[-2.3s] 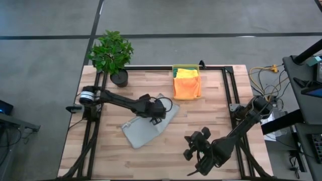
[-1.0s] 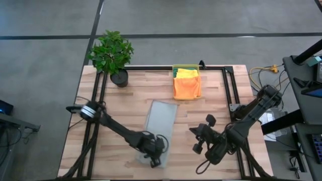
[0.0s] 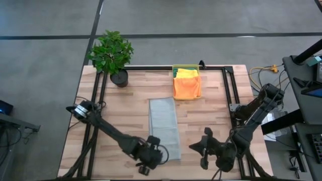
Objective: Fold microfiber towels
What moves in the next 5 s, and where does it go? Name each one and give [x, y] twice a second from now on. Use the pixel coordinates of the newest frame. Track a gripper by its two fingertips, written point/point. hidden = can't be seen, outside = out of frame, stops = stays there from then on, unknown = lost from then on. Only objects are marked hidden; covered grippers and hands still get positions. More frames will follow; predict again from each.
robot's left gripper: [158, 157]/[158, 158] [158, 158]/[153, 163] [154, 155]/[149, 160] [153, 155]/[153, 155] [154, 154]/[154, 154] [154, 154]/[154, 154] [152, 165]/[152, 165] [150, 158]/[150, 158] [147, 138]/[147, 138] [149, 125]/[149, 125] [150, 114]/[150, 114]
robot's right gripper: [189, 146]/[189, 146] [187, 145]/[187, 145] [187, 145]/[187, 145] [184, 153]/[184, 153] [181, 162]/[178, 155] [177, 161]/[175, 158] [179, 163]/[179, 163] [175, 155]/[175, 155] [171, 138]/[171, 138] [172, 122]/[172, 122] [173, 113]/[173, 113]

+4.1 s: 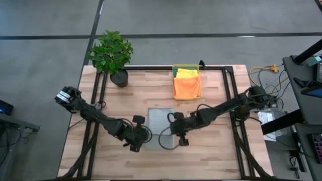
grey microfiber towel: [160, 129] [160, 127] [160, 125] [160, 124] [160, 124] [160, 123] [160, 123] [160, 123] [160, 123] [157, 137] [160, 141]
robot's left gripper: [147, 134]/[147, 134] [149, 123]/[149, 123] [151, 113]/[151, 113] [151, 111]/[151, 113] [147, 110]/[148, 114] [142, 139]/[142, 144] [150, 132]/[151, 137] [151, 132]/[150, 138] [150, 136]/[149, 141] [149, 151]/[148, 151] [149, 141]/[149, 141]
robot's right gripper: [172, 134]/[172, 134] [172, 120]/[172, 120] [173, 112]/[173, 112] [173, 109]/[174, 108] [174, 112]/[175, 108] [182, 143]/[182, 139] [179, 128]/[181, 125] [172, 141]/[172, 133] [172, 140]/[172, 134] [174, 146]/[174, 146] [174, 143]/[174, 143]

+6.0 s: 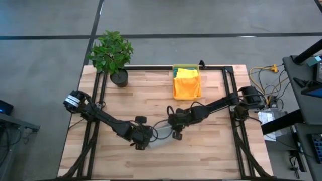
grey microfiber towel: [161, 136] [161, 135] [161, 137] [162, 142] [164, 146] [164, 145] [164, 144] [164, 139] [170, 115] [172, 93] [169, 86]
robot's left gripper: [149, 132]/[149, 134] [148, 129]/[149, 134] [151, 129]/[152, 134] [151, 143]/[151, 147] [152, 145]/[153, 149] [152, 144]/[153, 148] [157, 135]/[158, 140] [158, 128]/[160, 136] stops
robot's right gripper: [171, 128]/[172, 128] [172, 131]/[174, 127] [175, 140]/[179, 140] [172, 137]/[177, 138] [172, 138]/[177, 138] [174, 141]/[176, 140] [174, 139]/[174, 139] [171, 132]/[171, 132] [176, 112]/[176, 112] [179, 88]/[179, 88] [174, 88]/[174, 88]

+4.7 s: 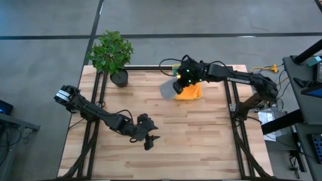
grey microfiber towel: [171, 88] [168, 84] [166, 81] [171, 87] [179, 93] [183, 87] [190, 87] [196, 87] [203, 87] stops
yellow basket of colored towels: [187, 82] [187, 82] [187, 82] [187, 82] [191, 83] [192, 83] [194, 84] [196, 84] stops
robot's left gripper: [158, 128]/[160, 136] [158, 128]/[160, 136] [158, 128]/[160, 135] [158, 128]/[161, 134] [158, 127]/[161, 134] [158, 126]/[161, 133] [158, 126]/[161, 132] [158, 121]/[162, 127] stops
robot's right gripper: [174, 84]/[174, 84] [170, 85]/[170, 85] [165, 73]/[165, 73] [175, 84]/[175, 84] [188, 88]/[188, 88] [193, 84]/[193, 84] [200, 82]/[200, 82] [208, 76]/[208, 76] [207, 83]/[207, 83] [208, 80]/[211, 78] [199, 88]/[203, 86]

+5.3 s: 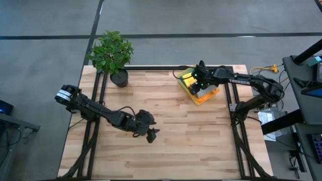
yellow basket of colored towels: [198, 84] [198, 84] [198, 84] [198, 84] [198, 84] [198, 84] [198, 84] [198, 84] [200, 85] [204, 87] [207, 90]
robot's right gripper: [194, 89]/[198, 86] [193, 92]/[197, 89] [195, 92]/[195, 92] [193, 95]/[194, 94] [199, 84]/[203, 82] [206, 81]/[206, 81] [191, 83]/[191, 83] [178, 83]/[178, 83] [182, 73]/[182, 73] [187, 69]/[187, 69] [202, 72]/[202, 71]

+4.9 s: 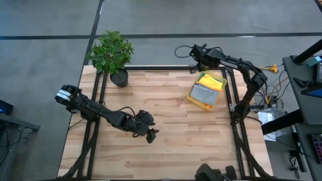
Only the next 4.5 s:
grey microfiber towel: [204, 94] [204, 94] [202, 92] [201, 91] [200, 90] [201, 88] [198, 88] stops
yellow basket of colored towels: [207, 90] [207, 90] [204, 88] [201, 86] [201, 85] [201, 83] [198, 82] stops
robot's right gripper: [199, 69]/[199, 69] [202, 73]/[202, 73] [197, 72]/[197, 72] [191, 72]/[191, 72] [189, 74]/[189, 74] [200, 69]/[200, 69] [195, 69]/[195, 69] [188, 70]/[188, 70] [183, 73]/[183, 73] [188, 70]/[188, 70]

